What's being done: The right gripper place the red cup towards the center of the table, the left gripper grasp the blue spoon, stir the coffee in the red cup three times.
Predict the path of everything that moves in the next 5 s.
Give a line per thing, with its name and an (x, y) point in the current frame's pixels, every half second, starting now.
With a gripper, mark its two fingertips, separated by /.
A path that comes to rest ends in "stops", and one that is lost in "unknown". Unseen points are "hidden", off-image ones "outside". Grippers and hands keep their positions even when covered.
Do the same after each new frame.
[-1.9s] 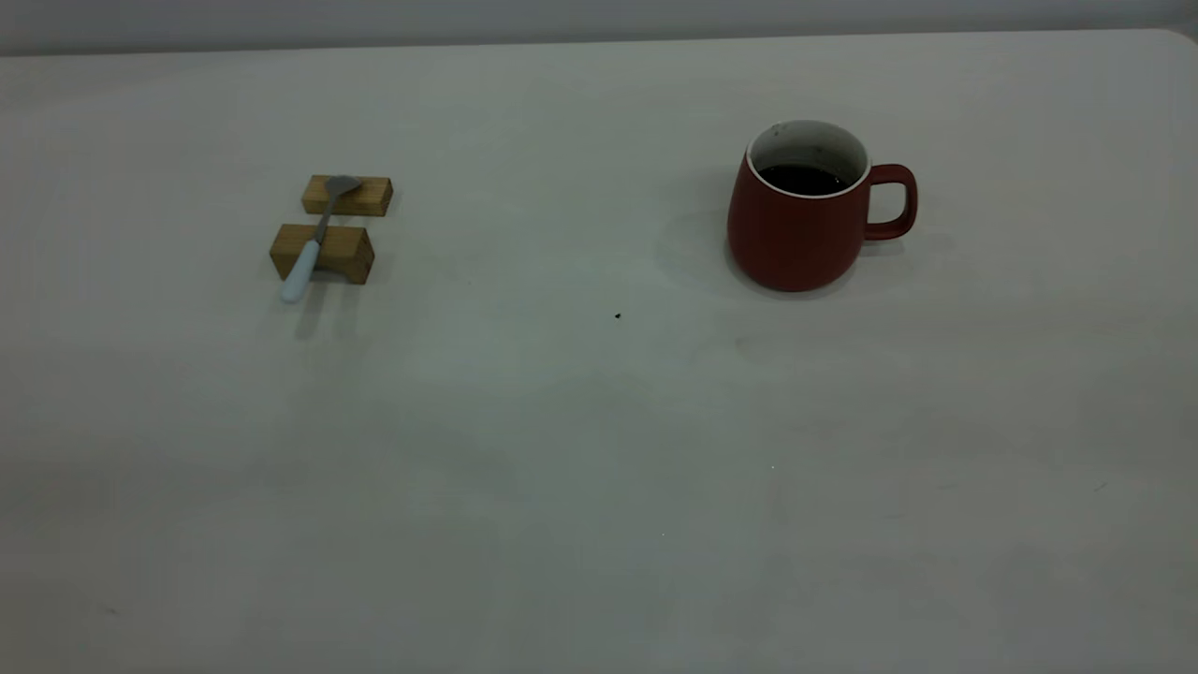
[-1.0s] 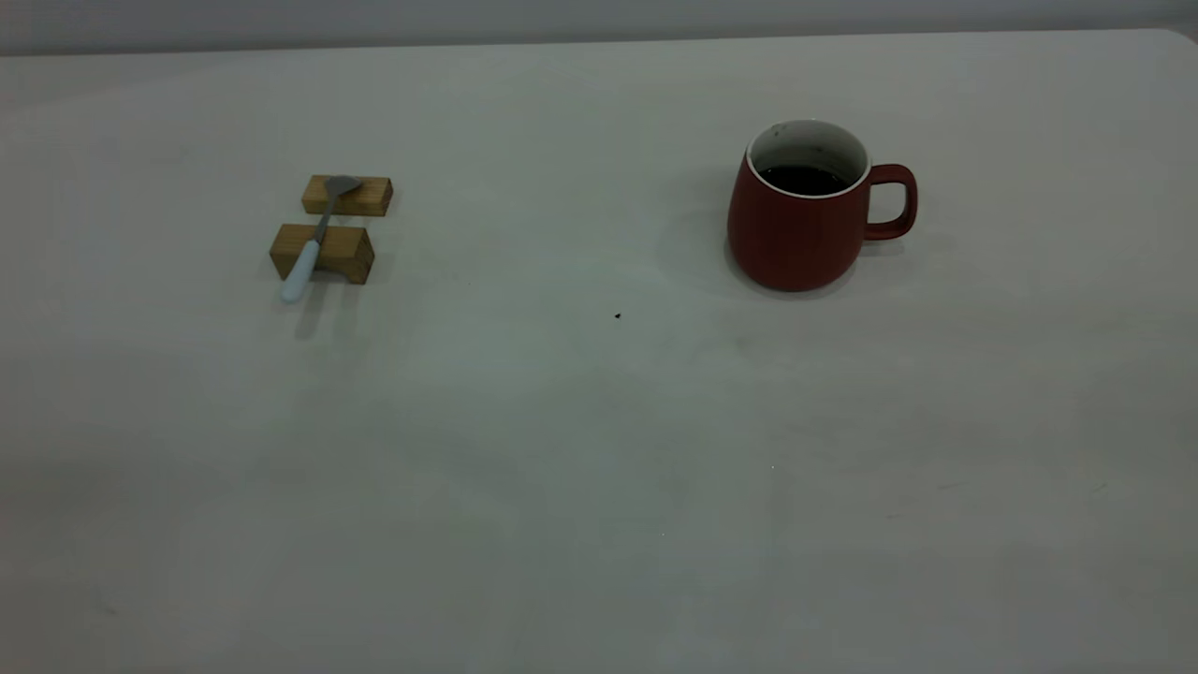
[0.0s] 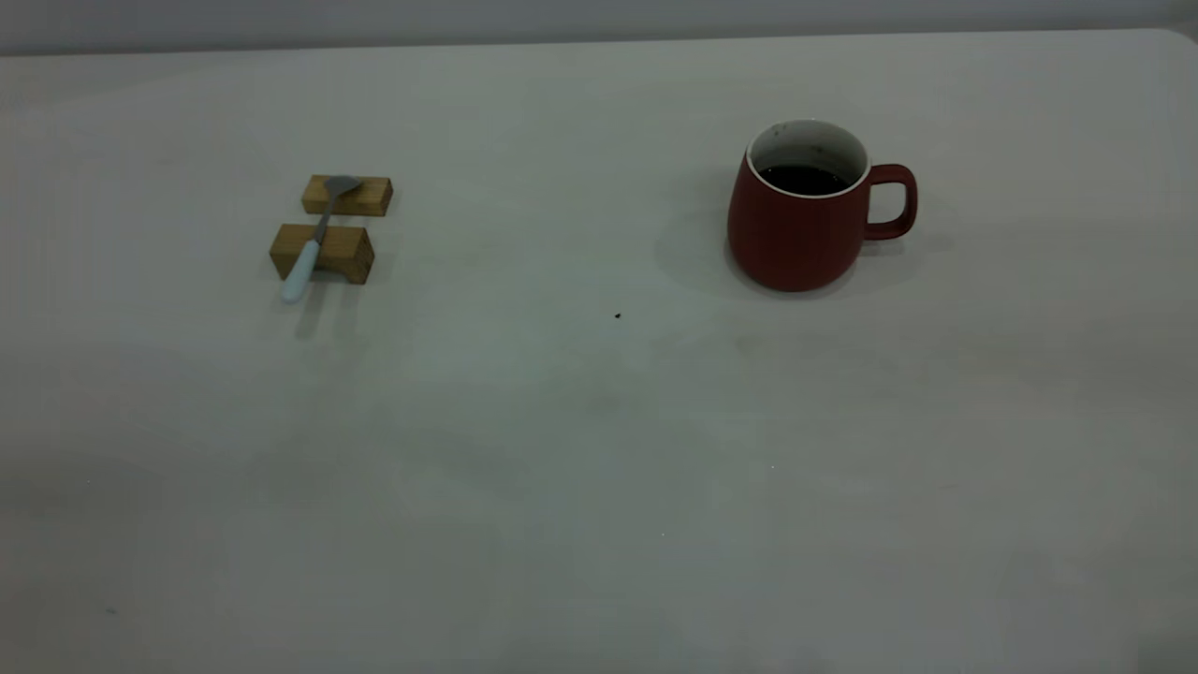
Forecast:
red cup with coffee: (809, 206) (809, 206) (809, 206) (796, 205) (747, 203) (633, 209) (583, 210) stops
robot's right gripper: outside (1165, 35)/outside (970, 147)/(996, 106) (932, 211)/(928, 159) (810, 232)/(805, 175) (680, 228)/(681, 166) (660, 178)/(678, 124) outside/(666, 13) outside outside outside

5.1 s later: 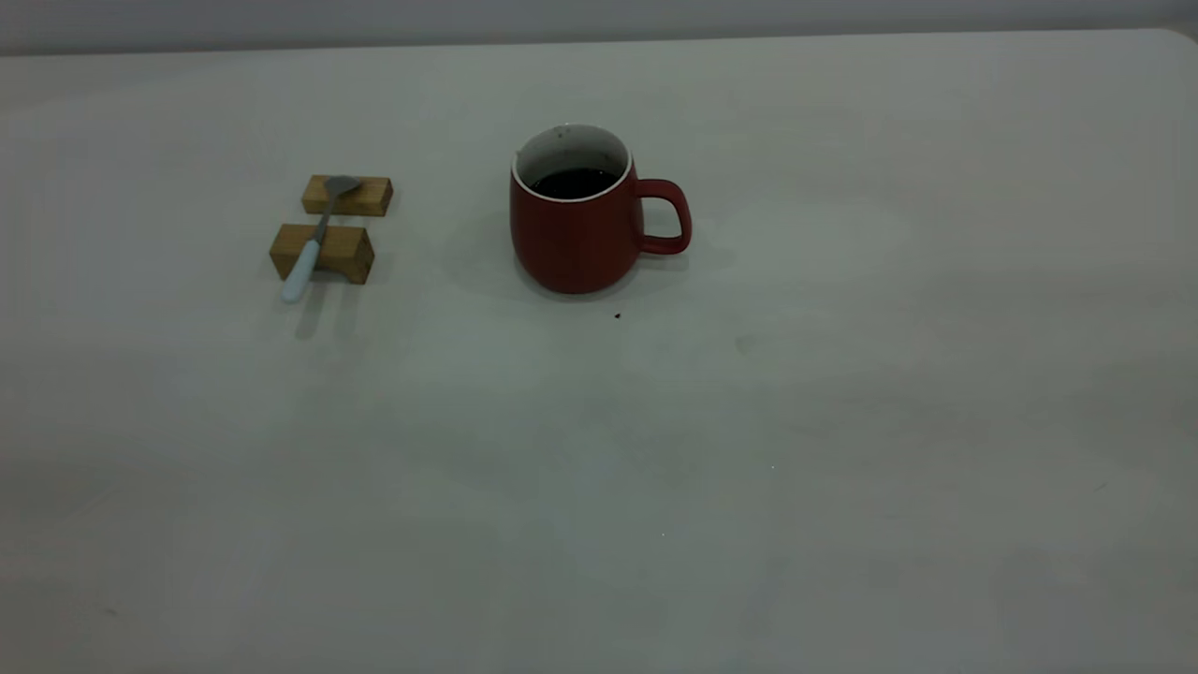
robot's left gripper: outside outside outside outside outside outside outside (122, 236)/(212, 225) (237, 248)/(316, 242) (275, 294)/(348, 290) (302, 296)/(333, 295)

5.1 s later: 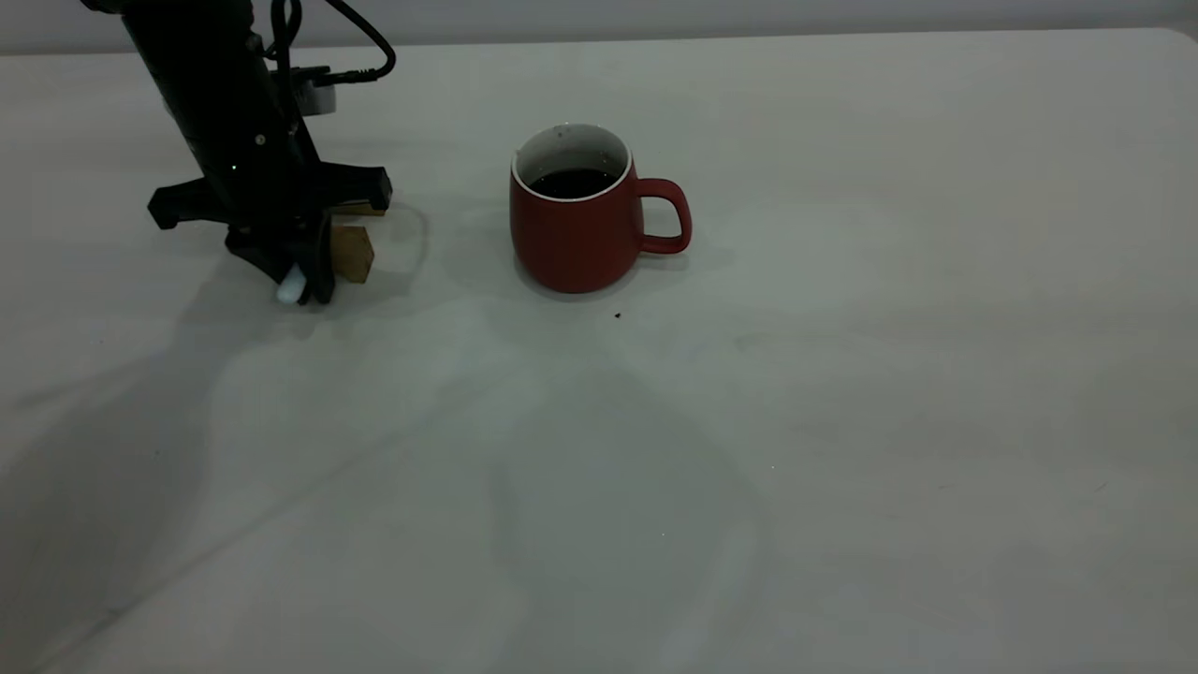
blue-handled spoon: (311, 240) (356, 95) (461, 20) (517, 9) (572, 46) (613, 109) (601, 114) (629, 121) (612, 120) (616, 121) (626, 121)
robot's left gripper: (311, 296)/(324, 296) (354, 142)/(369, 137) outside outside outside (690, 100)/(684, 93) (651, 84)/(646, 77) (688, 136)/(685, 128) (647, 94)/(643, 87) (654, 155)/(650, 148) (663, 105)/(659, 97)

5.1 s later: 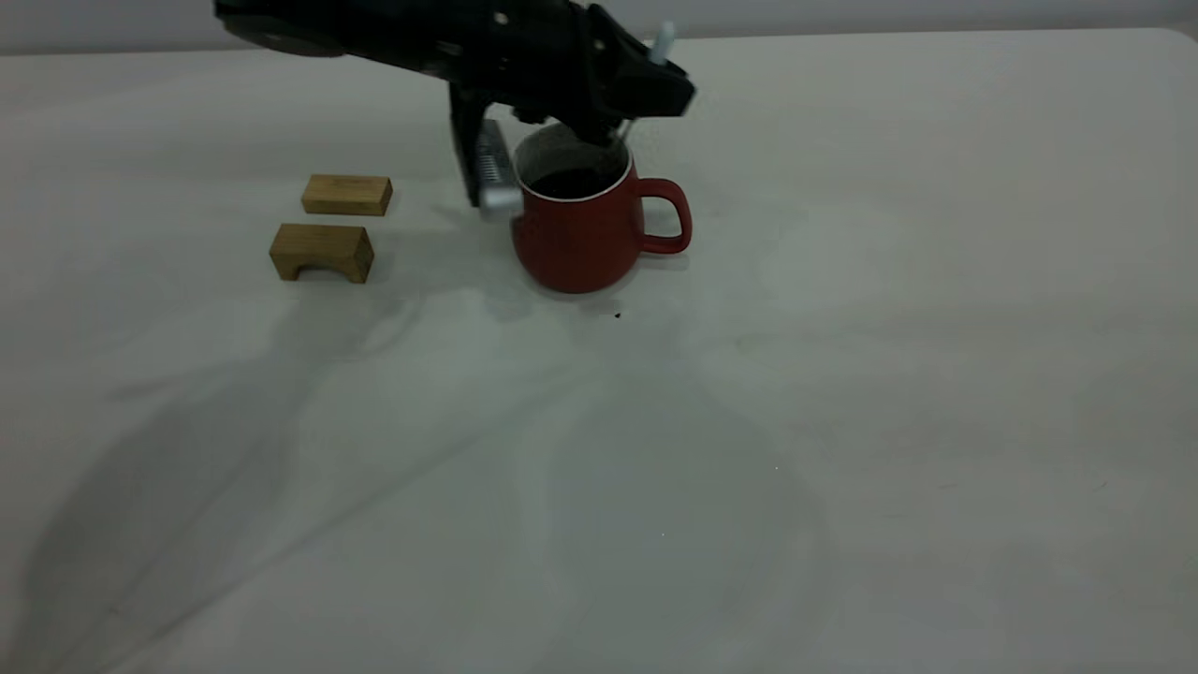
blue-handled spoon: (629, 122) (586, 125) (560, 128) (560, 131) (606, 163) stops
robot's left gripper: (687, 113)/(683, 105) (634, 142)/(631, 135) (616, 119)/(613, 110) (618, 126)/(615, 115) (615, 154)/(613, 106) (514, 10)/outside outside outside outside outside outside

